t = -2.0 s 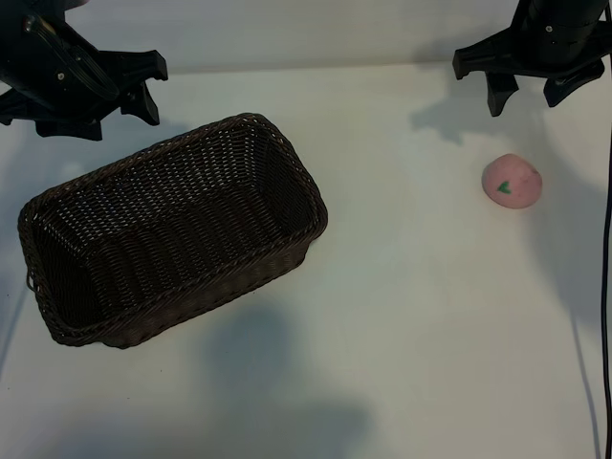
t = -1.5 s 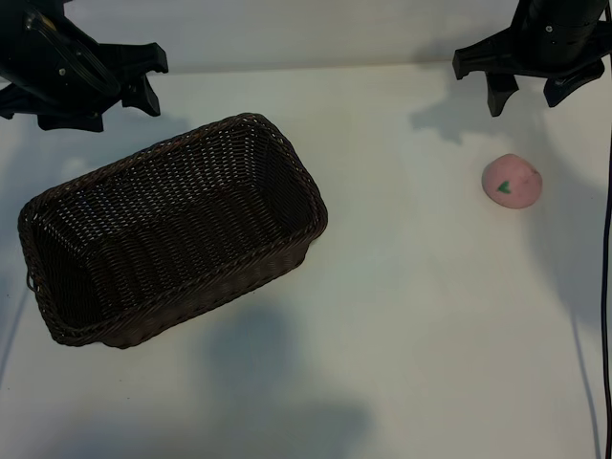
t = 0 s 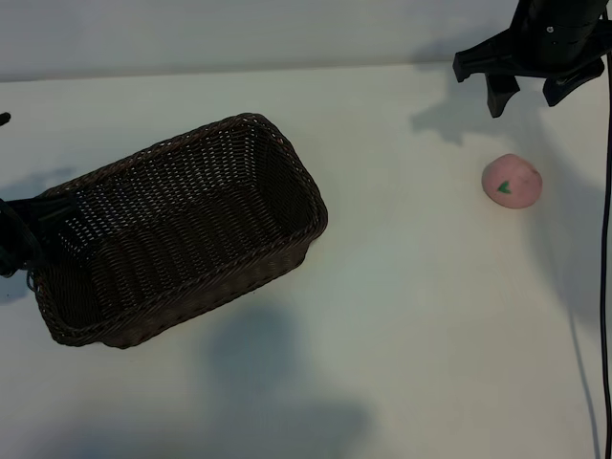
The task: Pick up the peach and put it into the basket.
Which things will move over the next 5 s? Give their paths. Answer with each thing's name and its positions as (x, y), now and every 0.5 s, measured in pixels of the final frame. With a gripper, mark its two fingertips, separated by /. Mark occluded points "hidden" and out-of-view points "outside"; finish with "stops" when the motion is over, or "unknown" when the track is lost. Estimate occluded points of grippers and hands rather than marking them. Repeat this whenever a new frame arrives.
dark brown wicker basket: (173, 230) (173, 230) (176, 230) (198, 225) (217, 214) (235, 159) (265, 133) (308, 155) (310, 166) stops
robot's left gripper: outside/(49, 260) (35, 281)/(81, 258) (65, 291)/(107, 269) (81, 281)/(96, 273) (102, 254)/(115, 247) (109, 185)/(120, 177) (156, 150)/(168, 144) (206, 171)/(218, 166) (208, 179)/(221, 174) (178, 158)/(220, 142) (67, 114)/(121, 107)

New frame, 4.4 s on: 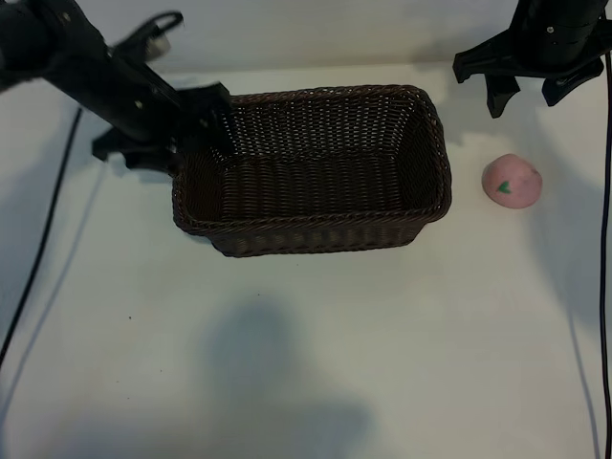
pink peach with green leaf: (512, 181) (512, 181) (512, 181) (512, 181) (512, 181) (519, 157) (526, 133) (487, 131) (390, 157) (355, 180) (350, 187)
robot's left gripper: (186, 165)/(228, 149) (77, 115)/(130, 108) (73, 151)/(126, 145) stops
robot's right gripper: (495, 111)/(543, 101) (495, 111)/(543, 101) (487, 112)/(535, 104) (484, 138)/(529, 130) (489, 172)/(530, 164) (506, 176)/(510, 175) (539, 108)/(543, 107) (485, 123)/(489, 122) (381, 147)/(384, 146) (348, 170)/(352, 169) (336, 178)/(366, 167)

